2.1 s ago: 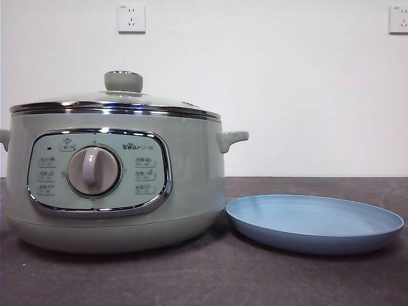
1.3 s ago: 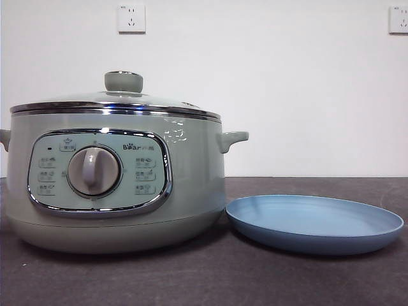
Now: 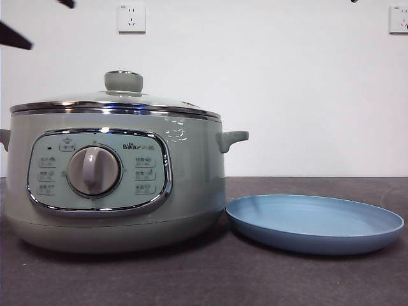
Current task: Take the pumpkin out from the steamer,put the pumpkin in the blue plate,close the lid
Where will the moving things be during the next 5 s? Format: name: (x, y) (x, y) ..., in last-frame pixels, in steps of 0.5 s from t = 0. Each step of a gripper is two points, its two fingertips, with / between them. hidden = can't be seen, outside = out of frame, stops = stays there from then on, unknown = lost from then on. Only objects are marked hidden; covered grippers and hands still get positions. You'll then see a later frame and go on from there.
glass steamer lid with knob: (117, 99) (117, 99) (117, 99) (117, 99) (107, 80) (82, 33) hidden hidden (34, 3) (41, 3) (62, 1)
orange pumpkin: hidden hidden hidden hidden hidden hidden hidden hidden hidden (205, 104) (317, 111)
left gripper: (31, 47)/(73, 6) (91, 53)/(134, 31) (109, 86)/(150, 72) (110, 90)/(146, 84) (113, 89)/(144, 85) outside outside outside outside outside outside
right gripper: (353, 1)/(407, 27) (351, 2)/(405, 28) (351, 2)/(405, 28) (351, 2)/(405, 28) (341, 1)/(386, 25) (315, 0)/(340, 18) (208, 17)/(250, 46) (112, 70)/(166, 95) (97, 135)/(151, 134) (168, 111)/(227, 104) (281, 118)/(346, 109)

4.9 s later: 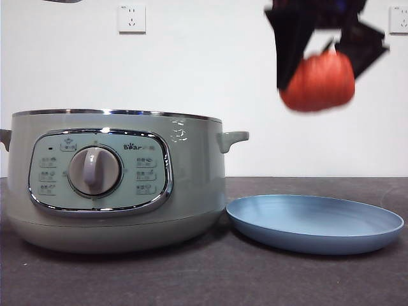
glass steamer lid with knob: (62, 1) (61, 1) (66, 1) (72, 6) (83, 41) (112, 85) (119, 94) (119, 98) stops
orange pumpkin: (317, 81) (314, 184) (315, 197) (319, 207) stops
left gripper: outside outside outside outside outside (112, 70)/(144, 67) (115, 83)/(148, 79) (110, 90)/(147, 86) outside outside (15, 13)/(50, 0)
right gripper: (281, 88)/(347, 80) (279, 192)/(343, 180) (280, 205)/(343, 192) (281, 183)/(349, 178) (290, 73)/(349, 86) (295, 46)/(354, 63) (294, 45)/(353, 62) (294, 45)/(353, 62) (298, 42)/(351, 58) outside (329, 0)/(364, 10)

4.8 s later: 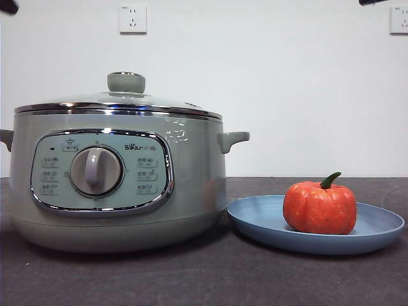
left gripper: (15, 11)/(51, 0) (15, 17)/(47, 0) (14, 22)/(45, 0) outside outside outside outside outside outside outside outside
right gripper: (325, 0)/(361, 4) (335, 0)/(367, 20) (346, 0)/(374, 37) (355, 0)/(380, 50) (358, 0)/(382, 52) (358, 0)/(382, 52) (358, 0)/(382, 52) outside outside outside outside

